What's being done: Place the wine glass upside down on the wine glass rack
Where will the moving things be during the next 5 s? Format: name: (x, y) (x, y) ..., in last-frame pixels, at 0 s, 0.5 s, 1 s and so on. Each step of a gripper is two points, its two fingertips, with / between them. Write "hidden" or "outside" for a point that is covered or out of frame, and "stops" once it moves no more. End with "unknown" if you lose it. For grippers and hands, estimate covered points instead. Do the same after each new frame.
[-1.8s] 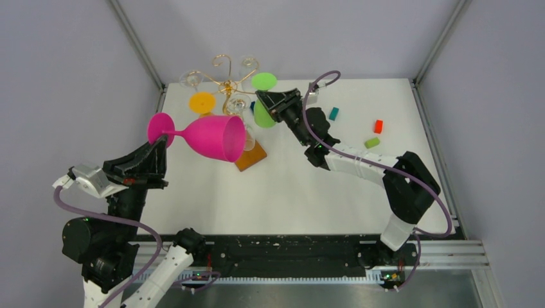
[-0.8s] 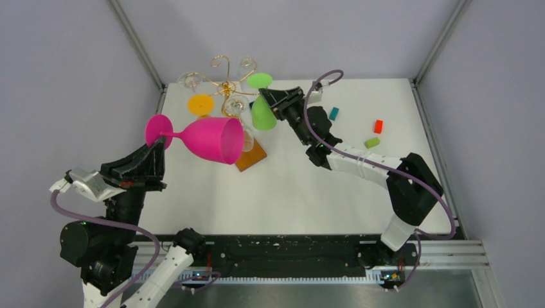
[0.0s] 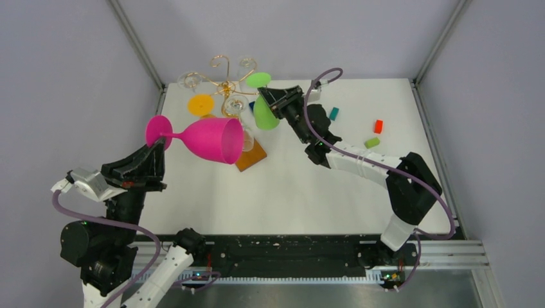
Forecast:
pink wine glass: (205, 139) (203, 139) (203, 139) (203, 139) (204, 139) (206, 139) (207, 137) (208, 137) (209, 136) (210, 134) (213, 130)
green wine glass: (265, 108) (259, 108) (260, 108) (263, 109) (266, 110) (270, 111) (273, 114) (276, 118) (283, 124) (294, 132) (306, 139)
gold wire rack with wooden base: (238, 124) (238, 124) (238, 124) (239, 124) (240, 124) (242, 124) (245, 124) (250, 125) (257, 129) (268, 136) (279, 142)
orange wine glass: (207, 124) (207, 125) (208, 125) (209, 125) (210, 125) (212, 124) (215, 124) (219, 125) (225, 128) (237, 135) (250, 142)
clear wine glass: (242, 129) (242, 129) (242, 129) (242, 130) (243, 130) (244, 131) (246, 133) (249, 134) (255, 138) (266, 146) (277, 153)
robot's left gripper: (163, 134)/(163, 134) (160, 135)/(160, 135) (160, 135)/(160, 135) (160, 135)/(160, 135) (161, 135)/(161, 135) (164, 133)/(164, 133) (164, 133)/(164, 133) (165, 132)/(165, 132) (167, 130)/(167, 130) (167, 130)/(167, 130) (177, 123)/(177, 123)
robot's right gripper: (261, 88)/(261, 89) (259, 87)/(259, 88) (258, 88)/(258, 89) (260, 90)/(260, 91) (261, 91)/(261, 92) (263, 93)/(264, 94) (266, 96)/(266, 97) (271, 101)/(271, 102) (280, 107)/(280, 108) (292, 115)/(293, 115) (311, 124)/(311, 125)

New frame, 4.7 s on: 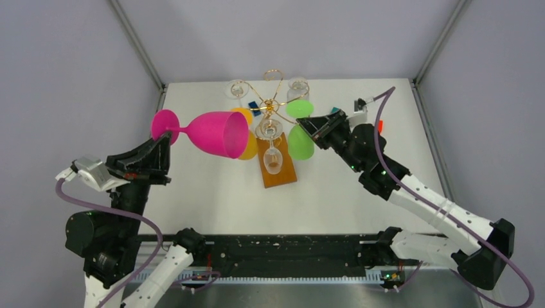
pink wine glass: (210, 133) (216, 128) (221, 124) (225, 122) (224, 122) (224, 123) (223, 125) (223, 125) (222, 124) (229, 130) (238, 137)
green wine glass: (301, 136) (310, 141) (320, 147) (327, 150) (329, 151) (331, 150) stops
gold wire rack with wooden base: (274, 140) (284, 144) (294, 148) (300, 151) stops
orange wine glass: (244, 140) (254, 144) (264, 149) (271, 152) stops
clear wine glass: (272, 151) (282, 156) (293, 161) (301, 164) stops
robot's left gripper: (169, 128)/(169, 128) (182, 121)/(182, 121) (186, 118)/(186, 118) (187, 118)/(187, 118) (186, 119)/(186, 119) stops
robot's right gripper: (300, 119)/(300, 119) (317, 126)/(318, 127) (329, 131)/(330, 132) (333, 133)/(334, 133) (336, 132)/(337, 134) (336, 134)/(337, 135) (335, 131)/(336, 135) (335, 131)/(336, 135) (334, 130)/(335, 136) (334, 131)/(335, 138) (340, 136)/(341, 144)

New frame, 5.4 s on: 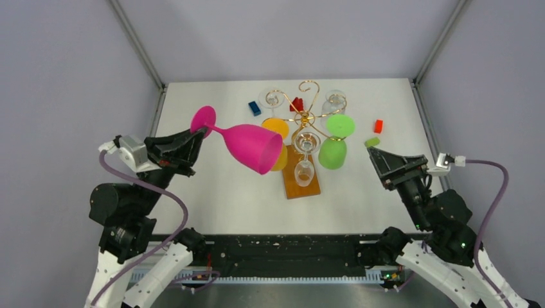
pink wine glass: (246, 143) (272, 166) (300, 194) (309, 183) (313, 184) (317, 185) (318, 184) (318, 183) (318, 183) (316, 186) (322, 176)
robot's left gripper: (206, 124)/(206, 124) (243, 121)/(243, 121) (284, 153)/(284, 153) (288, 143)/(288, 143) (293, 145)/(293, 145) (301, 147)/(301, 147) (300, 145)/(300, 145) (301, 143)/(301, 143) (301, 144)/(301, 144) (301, 145)/(302, 147) (291, 125)/(302, 155)
robot's right gripper: (370, 147)/(372, 154) (384, 135)/(397, 132) (303, 147)/(311, 134) (308, 164)/(312, 149) (302, 166)/(307, 154) (302, 168)/(305, 158) (304, 163)/(304, 161) (306, 159)/(306, 158) (303, 161)/(304, 159) (304, 162)/(304, 162) (316, 159)/(316, 159)

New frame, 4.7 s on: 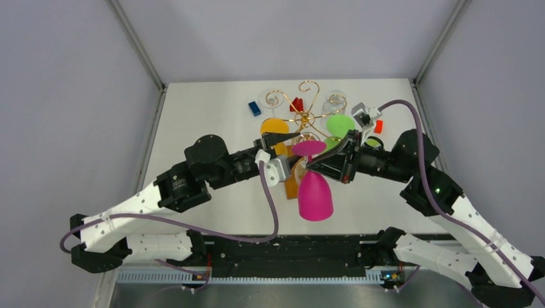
pink wine glass: (314, 188) (331, 157) (351, 115) (363, 85) (363, 73) (363, 62) (343, 65) (327, 80) (338, 71) (373, 38) (367, 38)
robot's left gripper: (300, 133)/(306, 152) (272, 123)/(286, 152) (249, 118)/(267, 138) (222, 111)/(241, 121) (222, 116)/(239, 125) (216, 119)/(231, 127) (213, 116)/(228, 124) (213, 116)/(228, 124) (213, 116)/(228, 124) (208, 116)/(223, 125) (209, 113)/(227, 129)
robot's right gripper: (307, 164)/(307, 164) (337, 144)/(337, 144) (359, 88)/(359, 88) (368, 56)/(369, 56) (390, 32)/(390, 32) (368, 43)/(368, 43) (343, 52)/(343, 51) (323, 69)/(323, 69) (321, 71)/(321, 71) (383, 22)/(383, 22) (387, 4)/(387, 4)

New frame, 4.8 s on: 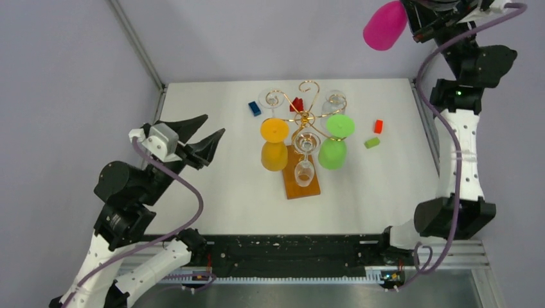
pink wine glass: (391, 17) (320, 79) (281, 108) (268, 116) (265, 119) (269, 117) (253, 121) (242, 118) stops
robot's left gripper: (209, 114)/(225, 126) (224, 118)/(239, 139) (229, 130)/(236, 145) (232, 130)/(231, 144) (236, 132)/(233, 146) (237, 132)/(234, 146) (245, 140)/(244, 141) (235, 139)/(235, 139) stops
robot's right gripper: outside (330, 67)/(330, 67) (288, 91)/(288, 91) (277, 96)/(277, 96) (274, 101)/(274, 100) (294, 98)/(294, 98) (271, 105)/(271, 105) (274, 133)/(276, 110) (296, 104)/(300, 91) (294, 101)/(301, 90) (276, 109)/(284, 97)

